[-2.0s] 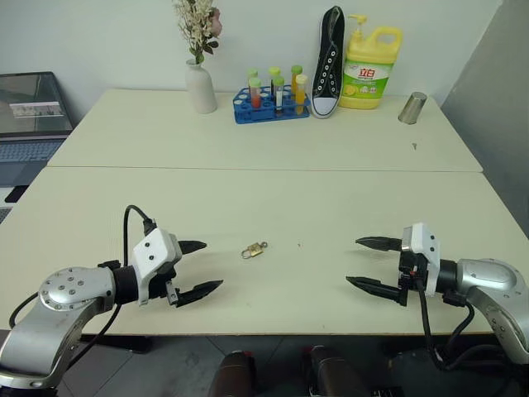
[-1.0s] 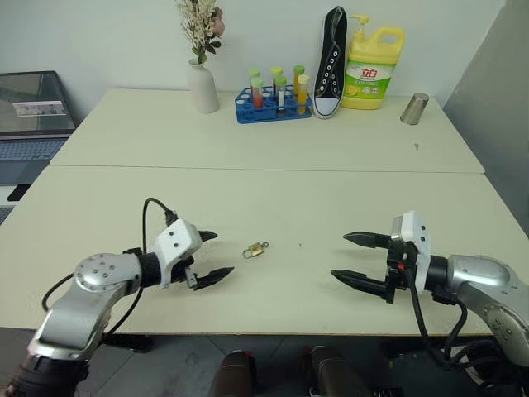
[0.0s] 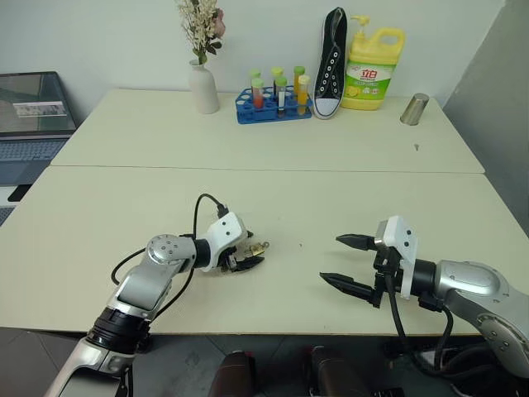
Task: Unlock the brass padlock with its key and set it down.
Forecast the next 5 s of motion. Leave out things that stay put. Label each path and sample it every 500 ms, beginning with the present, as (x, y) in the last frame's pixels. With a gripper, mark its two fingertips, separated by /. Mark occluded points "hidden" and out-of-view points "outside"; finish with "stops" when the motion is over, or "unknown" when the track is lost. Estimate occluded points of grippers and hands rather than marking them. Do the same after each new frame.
brass padlock: (253, 251) (269, 238) (293, 213) (295, 217) (297, 219) stops
small silver padlock key: (264, 245) (282, 235) (308, 213) (309, 218) (312, 221) (312, 222) (312, 222) hidden hidden (311, 224) (311, 225)
left gripper: (254, 234)/(264, 258) (275, 227)/(280, 245) (303, 205)/(303, 218) (304, 211)/(301, 222) (307, 212)/(303, 225) stops
right gripper: (336, 238)/(319, 274) (344, 239)/(327, 273) (354, 236)/(335, 269) (337, 216)/(320, 246) (323, 215)/(312, 236) (314, 219)/(309, 227) (310, 220)/(307, 224) (309, 221)/(307, 223) (309, 221)/(307, 222) (320, 224)/(310, 245) (306, 210)/(293, 232)

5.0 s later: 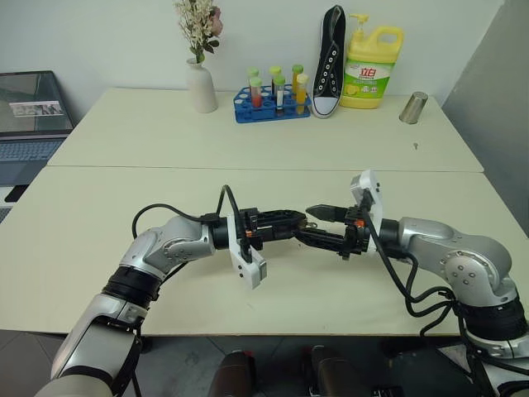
brass padlock: (298, 222) (297, 219) (296, 218) (305, 222) (300, 224) (299, 224) (302, 224) (303, 224) (303, 230) (302, 241) (303, 245)
left gripper: (307, 216)/(303, 228) (305, 213)/(302, 227) (298, 213)/(296, 242) (283, 171)/(291, 191) (290, 216)/(293, 213) (295, 228)/(298, 222) (297, 224)/(300, 219) (299, 217)/(301, 214) (286, 221)/(287, 231) (266, 228)/(266, 260) (263, 227)/(265, 263)
right gripper: (306, 210)/(293, 232) (302, 217)/(297, 222) (300, 217)/(295, 223) (311, 220)/(307, 227) (307, 221)/(303, 230) (307, 221)/(303, 230) (308, 221)/(303, 229) (309, 223)/(304, 231) (308, 231)/(304, 238) (314, 241)/(308, 251) (330, 238)/(320, 259)

